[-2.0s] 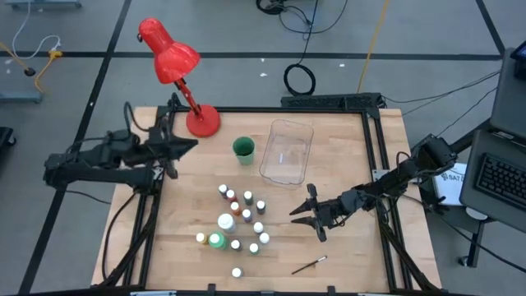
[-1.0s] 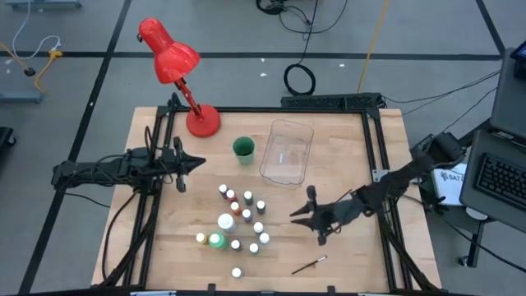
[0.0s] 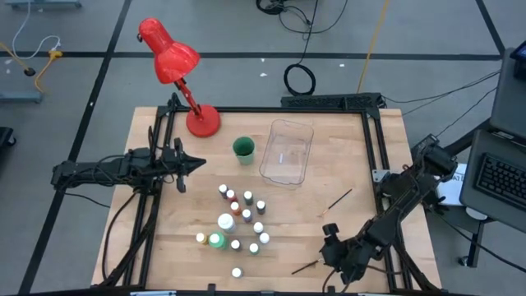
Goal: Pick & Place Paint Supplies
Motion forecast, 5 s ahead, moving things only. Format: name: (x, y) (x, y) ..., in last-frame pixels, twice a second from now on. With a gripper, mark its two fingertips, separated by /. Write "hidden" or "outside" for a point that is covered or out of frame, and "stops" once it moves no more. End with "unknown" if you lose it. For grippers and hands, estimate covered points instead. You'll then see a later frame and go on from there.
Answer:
black paintbrush with white tip: (310, 265) (310, 265) hidden hidden hidden (273, 210) (255, 218) stops
thin dark paintbrush: (335, 203) (335, 203) (335, 203) (335, 203) (335, 203) (335, 203) (335, 203) hidden hidden hidden (313, 200)
robot's left gripper: (207, 161)/(207, 162) (207, 160)/(207, 162) (207, 160)/(207, 162) (207, 161)/(207, 162) (214, 174)/(214, 175) (224, 185)/(224, 187) stops
robot's right gripper: (324, 265)/(321, 254) (325, 264)/(322, 254) (325, 259)/(324, 256) (320, 252)/(320, 252) (287, 212)/(287, 212) (276, 201)/(276, 201) (277, 203)/(277, 203) (313, 206)/(313, 205) (323, 216)/(320, 207) (322, 212)/(321, 210) (306, 205)/(306, 205)

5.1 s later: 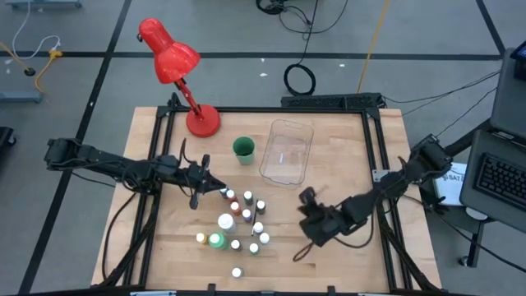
thin dark paintbrush: (313, 200) (280, 191) (274, 195) (269, 195) (263, 193) (261, 193) (256, 183) (247, 167) (235, 149) stops
robot's left gripper: (227, 186)/(226, 187) (236, 195)/(235, 197) (262, 194)/(262, 195) (267, 178)/(265, 188) (268, 176)/(266, 187) (268, 178)/(266, 186) (267, 182)/(267, 182) (251, 169)/(251, 169) (230, 139)/(230, 139) (237, 137)/(237, 137) (240, 137)/(240, 137)
robot's right gripper: (297, 207)/(297, 207) (269, 213)/(269, 213) (264, 211)/(264, 211) (261, 215)/(261, 215) (257, 217)/(257, 217) (254, 213)/(254, 213) (255, 213)/(255, 213) (260, 214)/(260, 214) (290, 220)/(290, 220) (305, 202)/(305, 202) (305, 201)/(305, 201)

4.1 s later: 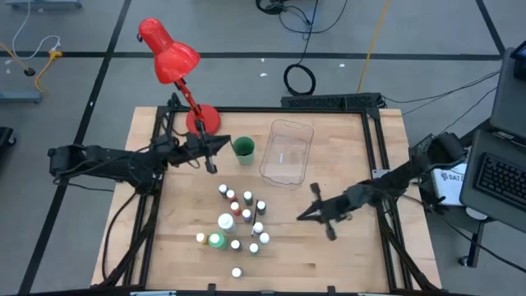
robot's left gripper: (231, 137)/(231, 137) (239, 138)/(239, 138) (241, 137)/(241, 137) (242, 140)/(243, 142) (238, 133)/(241, 141) (202, 144)/(203, 148) (191, 150)/(191, 150) (204, 165)/(204, 165) stops
robot's right gripper: (297, 218)/(297, 218) (305, 201)/(305, 201) (305, 201)/(305, 201) (305, 202)/(305, 202) (305, 202)/(305, 202) (304, 202)/(304, 202) (304, 202)/(304, 202) (303, 200)/(303, 200) (299, 184)/(299, 184) (300, 181)/(300, 181) (318, 180)/(318, 180)

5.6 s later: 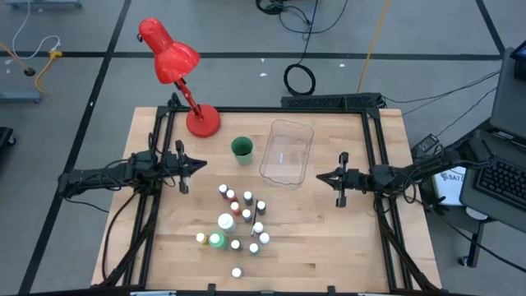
clear plastic container: (287, 153) (287, 153) (287, 153) (287, 153) (287, 151) (294, 146) (308, 142) (309, 147) (310, 152) (311, 156) (311, 157)
robot's right gripper: (318, 176)/(318, 176) (317, 177)/(317, 177) (304, 172)/(305, 167) (288, 184)/(290, 172) (291, 179)/(293, 168) (299, 176)/(300, 170) (309, 174)/(309, 173) (313, 181)/(313, 180) (321, 183)/(321, 183) (324, 186)/(324, 186) (324, 188)/(324, 187)

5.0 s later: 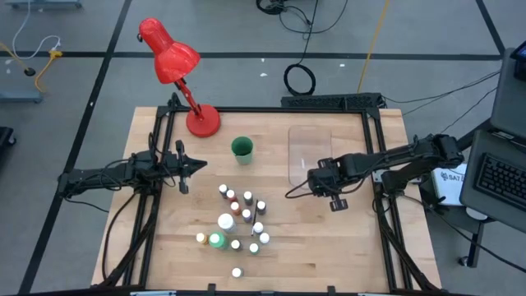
robot's right gripper: (324, 188)/(324, 187) (325, 187)/(324, 184) (328, 191)/(326, 185) (320, 178)/(320, 175) (338, 166)/(338, 166) (334, 171)/(334, 171) (330, 178)/(330, 177) stops

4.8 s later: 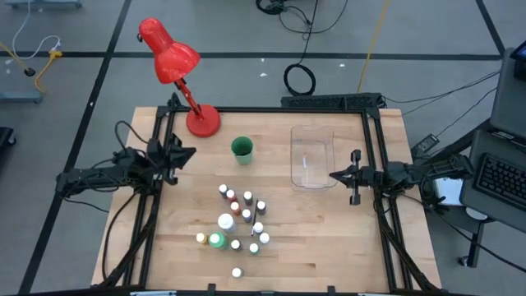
dark green paint bottle with white cap: (248, 198) (248, 198) (248, 198) (248, 198) (248, 198) (248, 198) (248, 198) (252, 197) (264, 187) hidden hidden
robot's left gripper: (197, 150)/(197, 151) (230, 156)/(230, 156) (247, 171)/(247, 171) (248, 187)/(247, 193) (256, 187)/(253, 203) (250, 187)/(248, 202) (251, 190)/(248, 202) (251, 192)/(249, 197) (271, 167)/(271, 173) (304, 131)/(305, 136) (301, 127)/(302, 131)

